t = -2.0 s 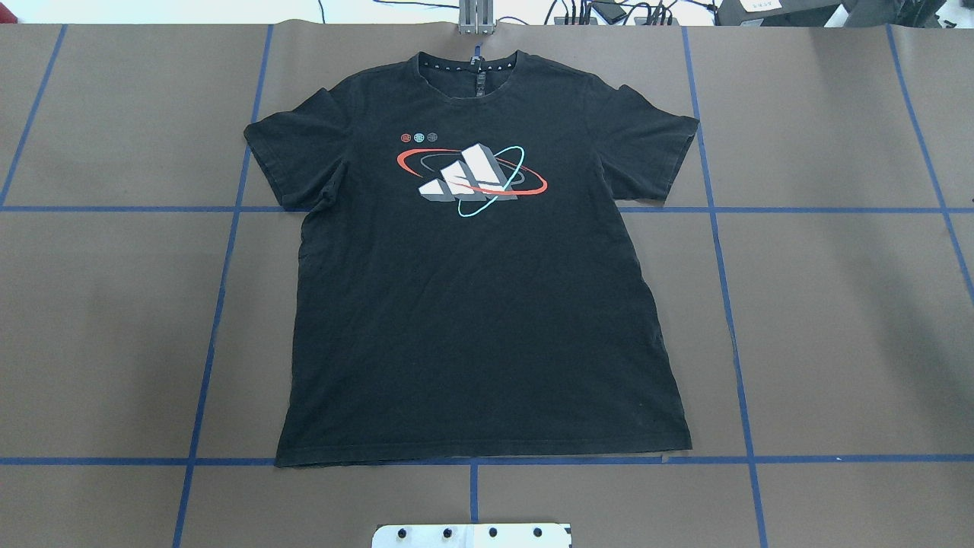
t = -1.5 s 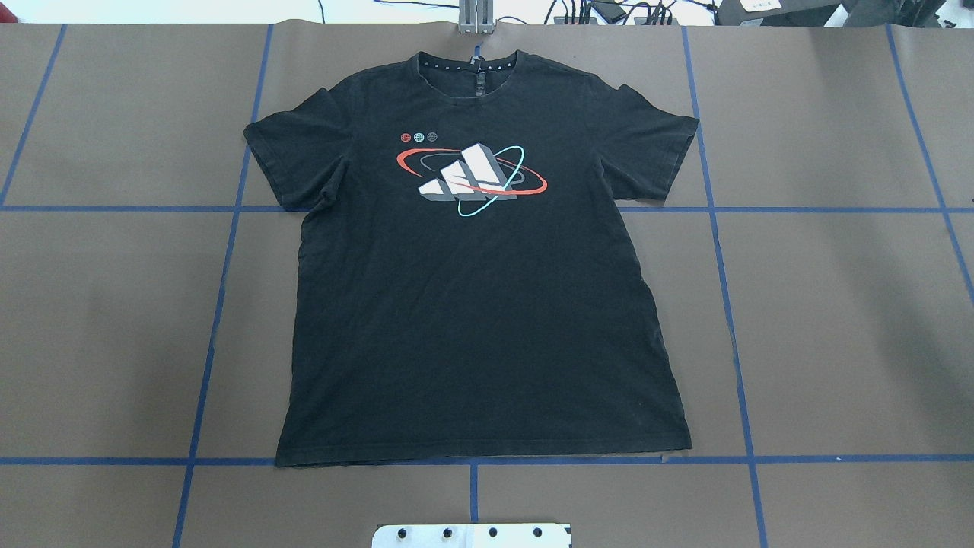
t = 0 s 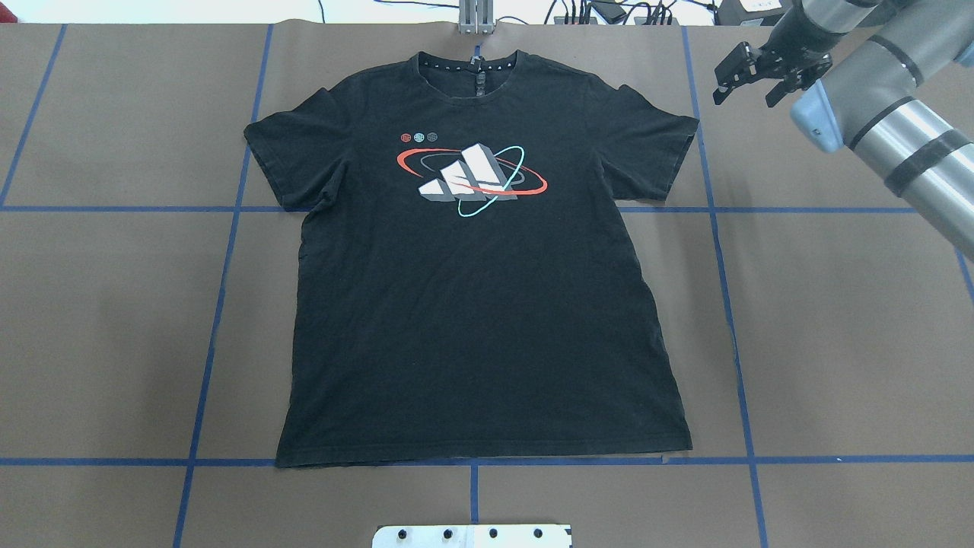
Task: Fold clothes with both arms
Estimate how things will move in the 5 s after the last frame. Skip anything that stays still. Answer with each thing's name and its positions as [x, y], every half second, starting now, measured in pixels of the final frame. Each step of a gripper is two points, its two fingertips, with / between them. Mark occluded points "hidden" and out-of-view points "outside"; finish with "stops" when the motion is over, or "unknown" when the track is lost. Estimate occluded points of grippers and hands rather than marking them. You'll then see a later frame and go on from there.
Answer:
robot's right gripper: [715, 102]/[764, 104] [672, 97]/[718, 104] [669, 111]/[713, 114] [673, 121]/[711, 123] [678, 125]/[707, 127] [683, 126]/[700, 127] [692, 121]/[692, 121] [691, 124]/[691, 124] [626, 115]/[627, 115] [558, 122]/[559, 122] [534, 133]/[534, 133]

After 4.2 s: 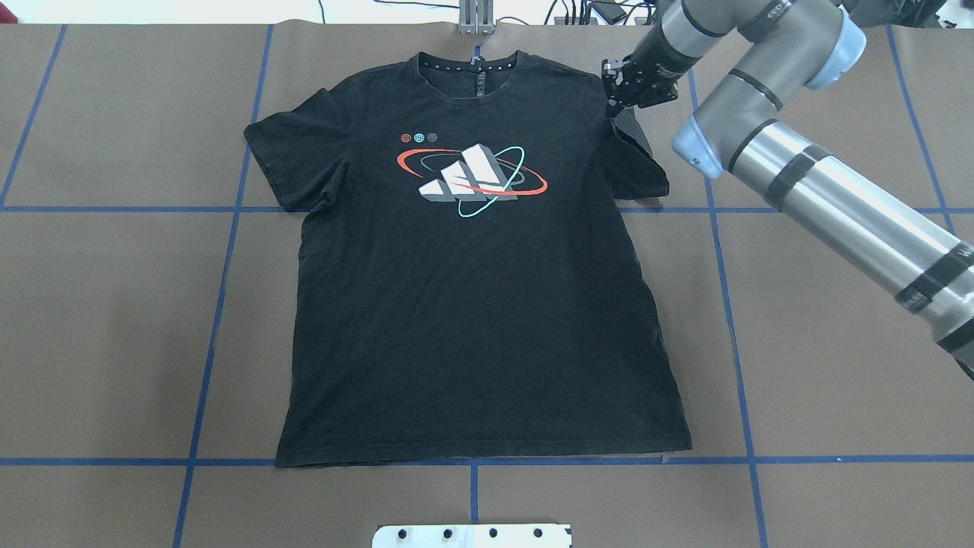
robot's left gripper: outside outside outside outside/[14, 120] [113, 93]/[156, 103] [212, 109]/[249, 121] [218, 123]/[250, 133] [227, 127]/[249, 132] [234, 124]/[256, 129] [240, 130]/[261, 135] [246, 132]/[260, 135]
robot's right gripper: [589, 113]/[590, 114] [542, 129]/[542, 129] [530, 136]/[530, 136] [506, 127]/[537, 133] [492, 118]/[542, 130] [548, 135]/[597, 147] [572, 150]/[620, 162] [574, 159]/[622, 171] stops

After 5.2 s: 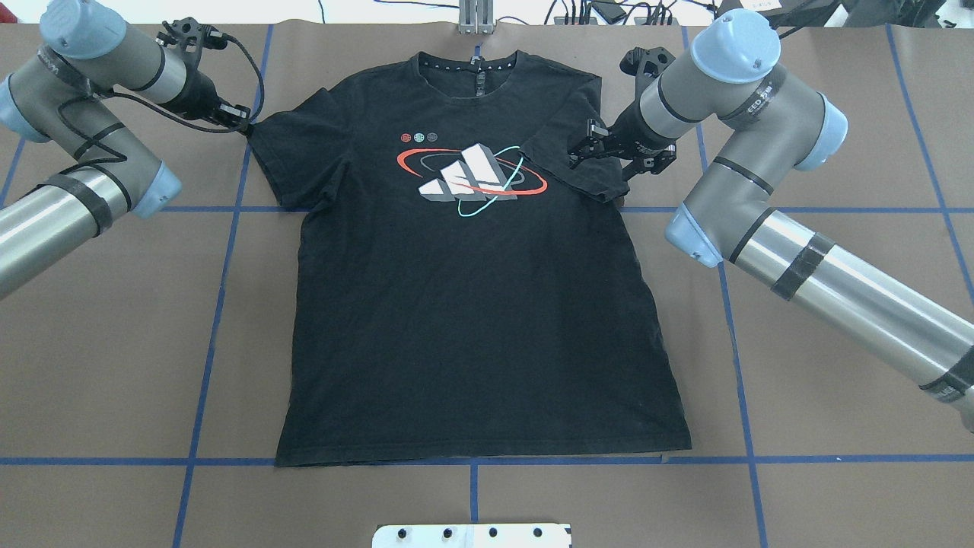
robot's left gripper: [253, 133]/[256, 134] [261, 122]/[261, 122] [275, 117]/[275, 117] [338, 109]/[338, 109] [382, 108]/[382, 108] [391, 109]/[392, 109] [378, 112]/[415, 106] [355, 125]/[399, 118] [358, 125]/[402, 116] stops
robot's right gripper: [573, 166]/[621, 176] [572, 167]/[621, 178] [574, 169]/[622, 180] [575, 171]/[623, 182] [579, 174]/[626, 184] [580, 176]/[628, 186] [570, 175]/[618, 190] [582, 231]/[628, 257] [647, 330]/[696, 361] [656, 399]/[708, 431] [655, 413]/[705, 444]

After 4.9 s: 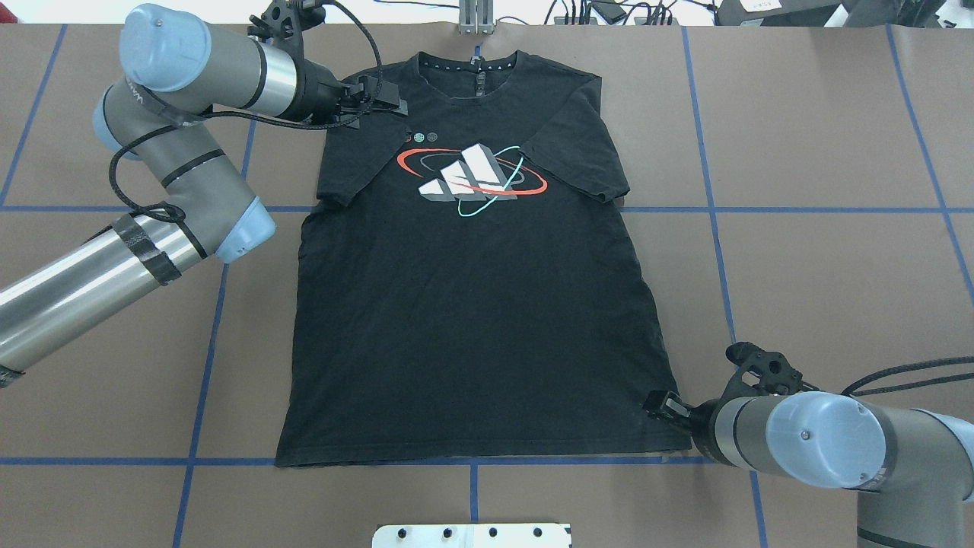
robot's left gripper: [362, 122]/[407, 111] [362, 122]/[406, 112] [361, 123]/[406, 112] [358, 125]/[402, 114] [339, 141]/[381, 121] [305, 226]/[350, 200] [278, 360]/[329, 339] [275, 415]/[322, 395] [275, 446]/[319, 427] [268, 459]/[309, 442] [274, 471]/[310, 458]
robot's right gripper: [655, 412]/[705, 442] [656, 421]/[701, 448] [661, 425]/[699, 447] [676, 436]/[684, 440] [678, 440]/[680, 441] [693, 450]/[695, 451] [696, 457]/[697, 458] stops

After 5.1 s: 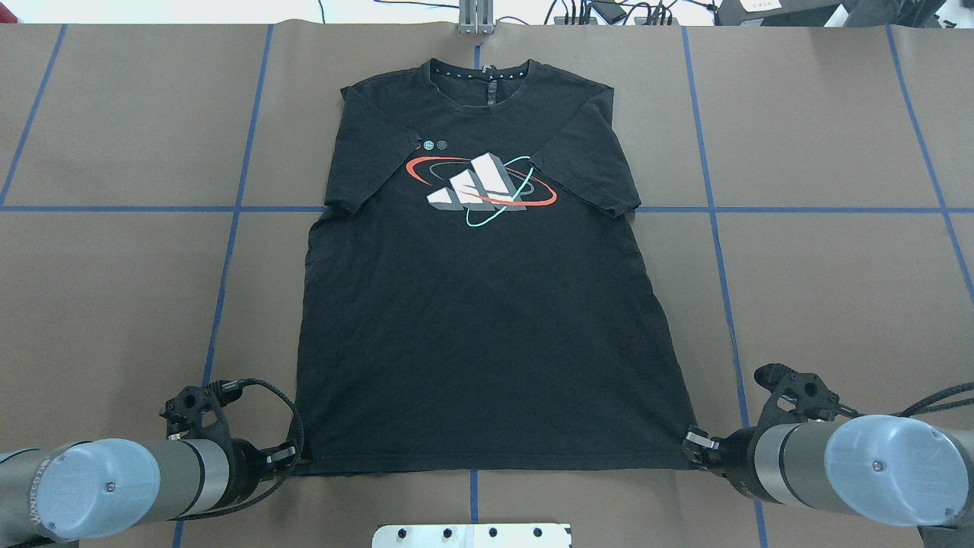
black printed T-shirt: [482, 283] [482, 284] [483, 288] [487, 312] [487, 300] [486, 259] [485, 217] [485, 208] [485, 202] stops
robot's left gripper: [275, 472]/[309, 459] [293, 468]/[294, 467] [292, 475]/[293, 474] [282, 503]/[283, 503] [290, 410]/[292, 409] [276, 296]/[277, 296] [286, 219]/[286, 219] [296, 178]/[297, 177] [291, 170]/[291, 169] [263, 181]/[264, 181] [266, 169]/[267, 168]
robot's right gripper: [696, 459]/[698, 460] [697, 459]/[698, 460] [699, 462]/[701, 463] [714, 484]/[716, 485] [701, 418]/[703, 420] [676, 289]/[677, 290] [688, 188]/[689, 189] [681, 134]/[683, 135] [686, 130]/[687, 131] [707, 142]/[709, 143] [706, 118]/[707, 119]

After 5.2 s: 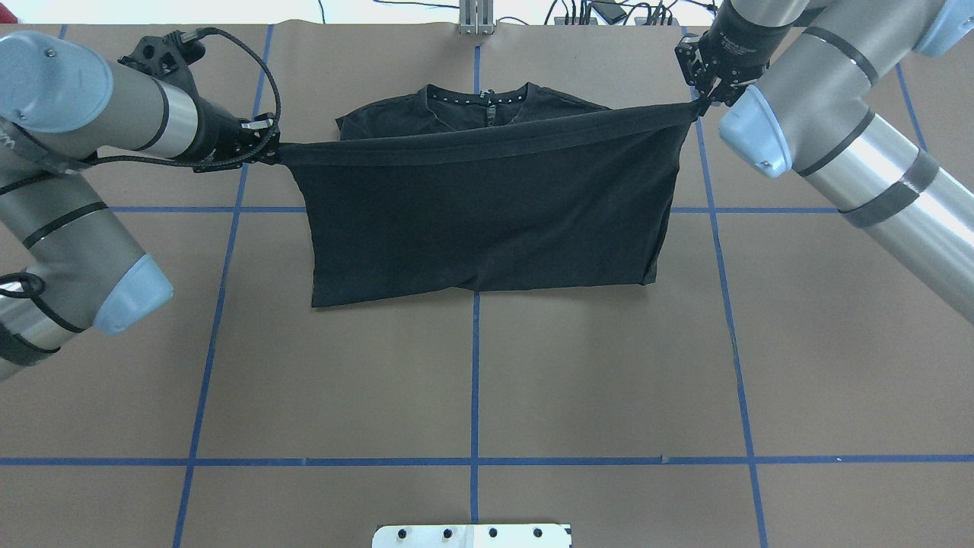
robot's left gripper: [275, 158]/[276, 157] [300, 137]/[301, 136] [299, 139]/[300, 138] [298, 140]/[299, 140] [298, 142]/[299, 142] [284, 129]/[303, 120] [290, 117]/[318, 100] [296, 111]/[324, 93] stops
robot's right gripper: [699, 111]/[700, 112] [676, 116]/[678, 117] [665, 138]/[667, 139] [654, 126]/[655, 127] [646, 117]/[648, 118] [618, 94]/[650, 109] [623, 122]/[666, 154] [638, 202]/[680, 237] [628, 246]/[669, 276] [635, 260]/[651, 271] [654, 273]/[654, 274]

